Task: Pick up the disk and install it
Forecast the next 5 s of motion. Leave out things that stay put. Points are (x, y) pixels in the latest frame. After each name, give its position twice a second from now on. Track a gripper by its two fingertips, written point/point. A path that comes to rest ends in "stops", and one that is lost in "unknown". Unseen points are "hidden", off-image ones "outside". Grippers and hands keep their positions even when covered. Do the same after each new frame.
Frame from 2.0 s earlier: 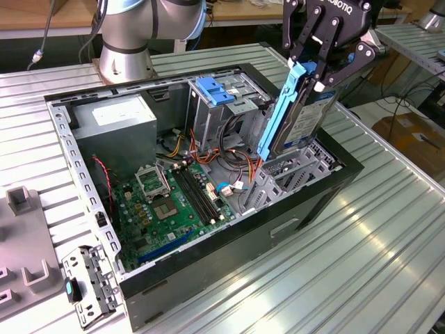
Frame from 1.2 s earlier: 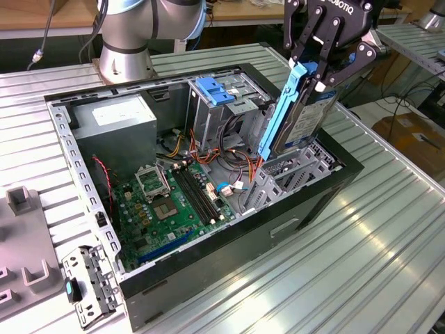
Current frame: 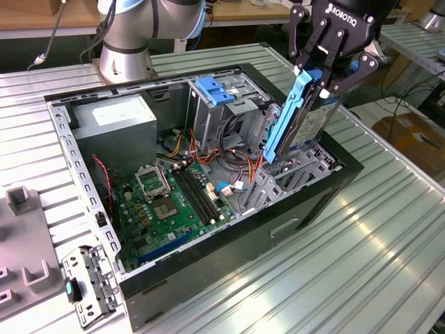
hard disk in blue caddy: (310, 115) (309, 119) (308, 122) (307, 125) (306, 128) (306, 129) (305, 130) (304, 133) (300, 140) (296, 147) (291, 157)
gripper: (299, 96)/(312, 108) (296, 101)/(310, 112) (297, 106)/(311, 118) (297, 108)/(310, 120) (297, 109)/(310, 121) (296, 111)/(309, 123) (295, 112)/(308, 124) (295, 112)/(308, 124) (295, 112)/(308, 124) (293, 113)/(309, 128) (291, 120)/(307, 135)

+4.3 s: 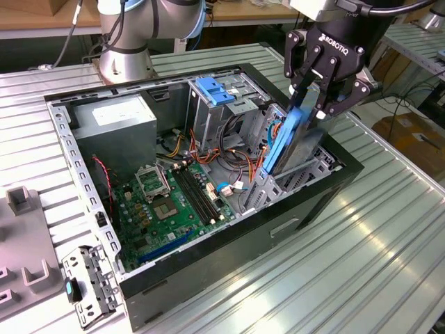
hard disk in blue caddy: (298, 143) (293, 153) (288, 162) (282, 172) (277, 182) stops
gripper: (295, 112)/(309, 125) (292, 117)/(308, 132) (292, 126)/(304, 137) (295, 136)/(299, 139) (296, 144)/(296, 144) (294, 152)/(295, 152) (294, 153)/(294, 153) (294, 153)/(294, 153) (294, 153)/(294, 154) (298, 152)/(298, 152) (312, 145)/(312, 146)

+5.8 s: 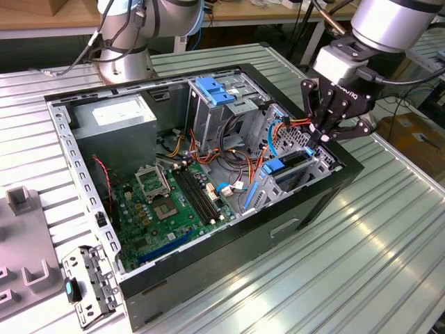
gripper: (315, 143)/(315, 143) (317, 140)/(317, 140) (318, 139)/(318, 139) (319, 136)/(320, 136) (323, 131)/(323, 131) (324, 129)/(324, 129) (323, 129)/(324, 129) (324, 127)/(325, 127) (321, 120)/(321, 120) (316, 116)/(316, 116) (315, 117)/(315, 118)

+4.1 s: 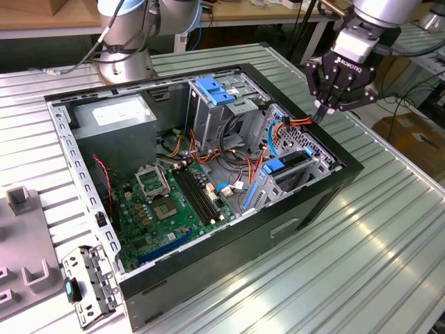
gripper: (319, 118)/(319, 118) (316, 116)/(316, 117) (316, 117)/(316, 117) (315, 114)/(318, 116) (314, 114)/(318, 116) (311, 115)/(319, 118) (310, 117)/(318, 119) (310, 119)/(316, 120) (313, 115)/(317, 116) (313, 115)/(317, 116) (310, 116)/(313, 117)

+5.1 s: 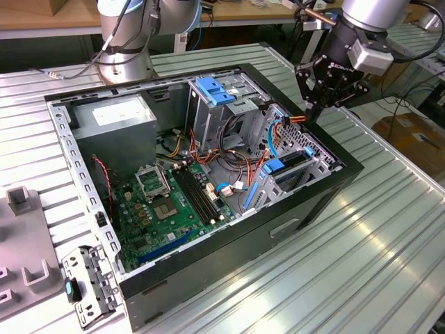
black power connector with colored wires: (309, 120) (306, 122) (303, 124) (303, 124) (303, 124) (302, 125) (302, 125) (301, 125) (301, 125) (301, 126) (301, 129)
gripper: (309, 117)/(312, 117) (303, 119)/(307, 120) (303, 119)/(307, 120) (303, 120)/(307, 121) (303, 120)/(307, 122) (303, 121)/(306, 123) (303, 121)/(306, 123) (303, 121)/(306, 124) (303, 122)/(306, 124) (302, 122)/(305, 124) (304, 126)/(307, 129)

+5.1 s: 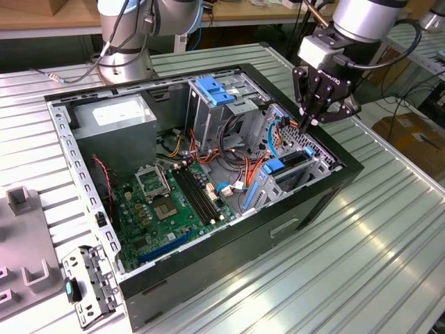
black power connector with colored wires: (301, 129) (300, 132) (299, 134) (298, 136) (298, 138) (298, 138) (298, 138) (298, 139) (299, 140) (297, 143) (295, 145)
gripper: (304, 127)/(307, 129) (302, 131)/(305, 133) (302, 133)/(305, 135) (303, 135)/(306, 137) (301, 135)/(304, 138) (301, 135)/(304, 138) (301, 135)/(304, 138) (301, 135)/(304, 138) (303, 137)/(305, 140) (300, 140)/(303, 142) (299, 142)/(301, 145)

